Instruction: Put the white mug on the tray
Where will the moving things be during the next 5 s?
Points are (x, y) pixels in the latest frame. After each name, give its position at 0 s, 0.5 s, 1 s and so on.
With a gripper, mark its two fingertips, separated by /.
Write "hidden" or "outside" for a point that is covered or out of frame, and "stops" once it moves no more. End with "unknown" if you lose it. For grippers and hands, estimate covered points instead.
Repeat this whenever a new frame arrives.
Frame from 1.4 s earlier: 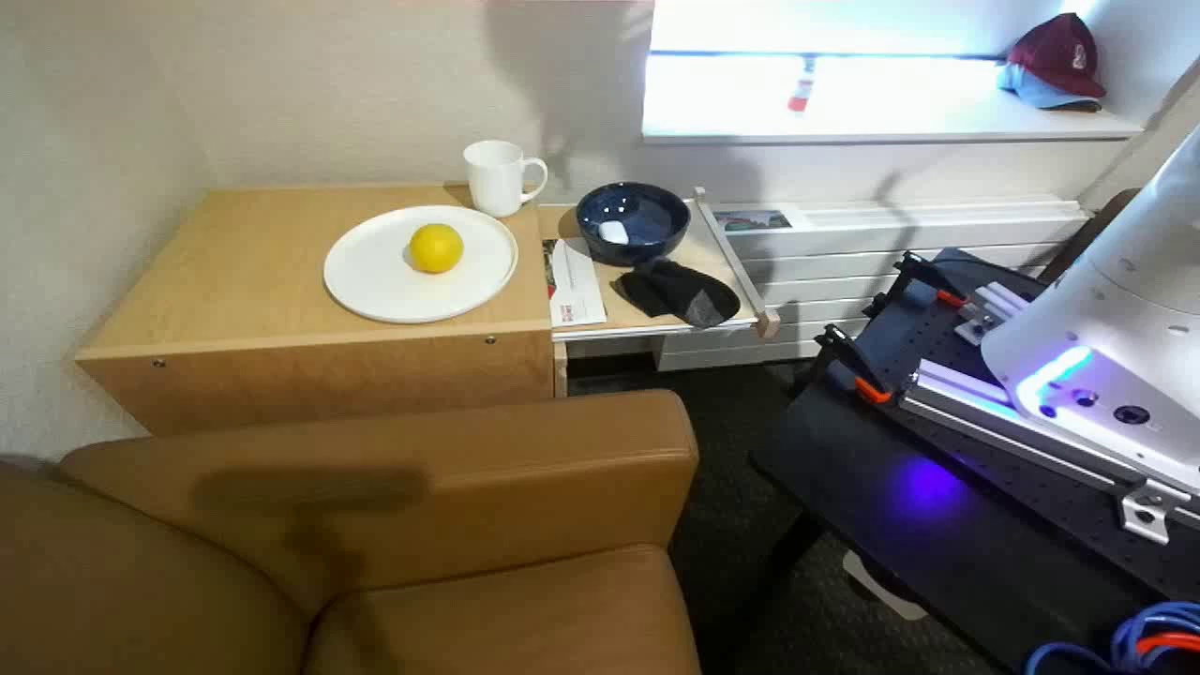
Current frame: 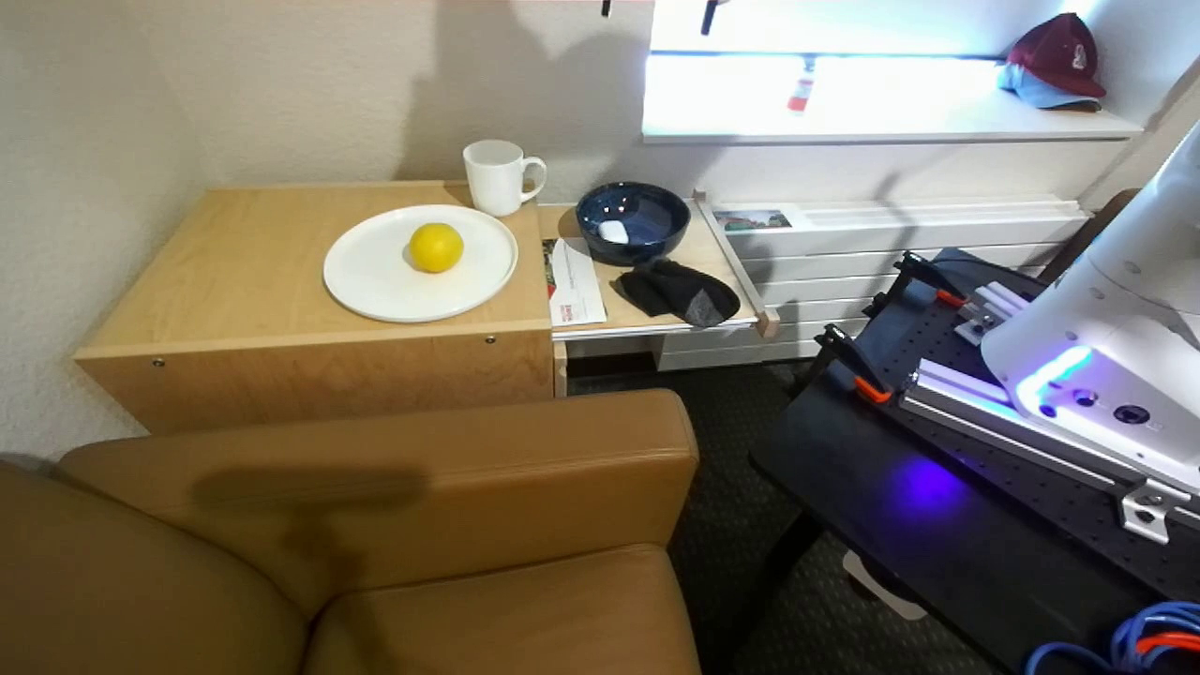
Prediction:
white mug: (499, 178) (499, 178) (499, 178) (499, 178) (499, 178) (499, 178) (499, 178) (499, 178) (501, 171) (509, 130) (594, 84)
gripper: (700, 29)/(611, 11) (613, 115)/(551, 91) (602, 128)/(545, 103) (553, 149)/(511, 117) (537, 161)/(499, 129) (527, 174)/(493, 140) (524, 176)/(496, 147) (514, 174)/(503, 163) (513, 172)/(511, 170) (520, 130)/(518, 129) (613, 70)/(611, 69)

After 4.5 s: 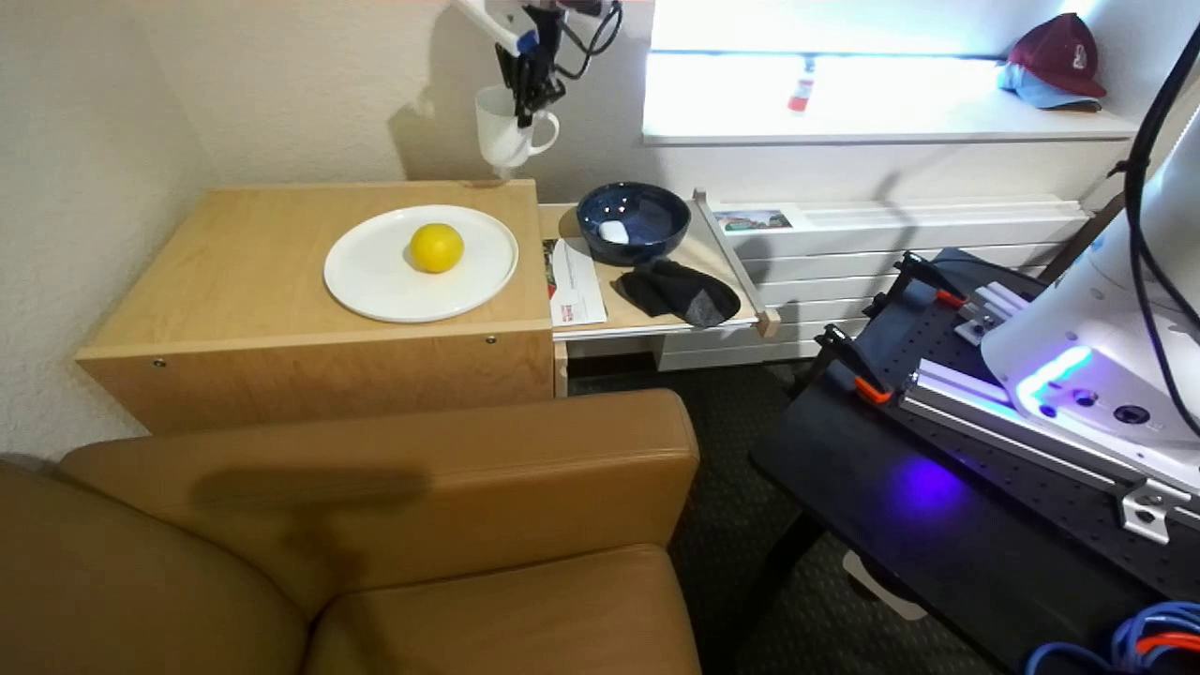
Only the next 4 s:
white mug: (510, 128) (600, 89) (688, 154) (700, 159) (729, 183) (711, 190) (689, 192) (679, 194) (679, 195)
gripper: (523, 124)/(521, 123) (621, 71)/(619, 70) (704, 136)/(702, 135) (713, 142)/(712, 141) (738, 171)/(738, 170) (711, 182)/(711, 181) (688, 187)/(688, 185) (679, 196)/(678, 192) (689, 200)/(681, 187)

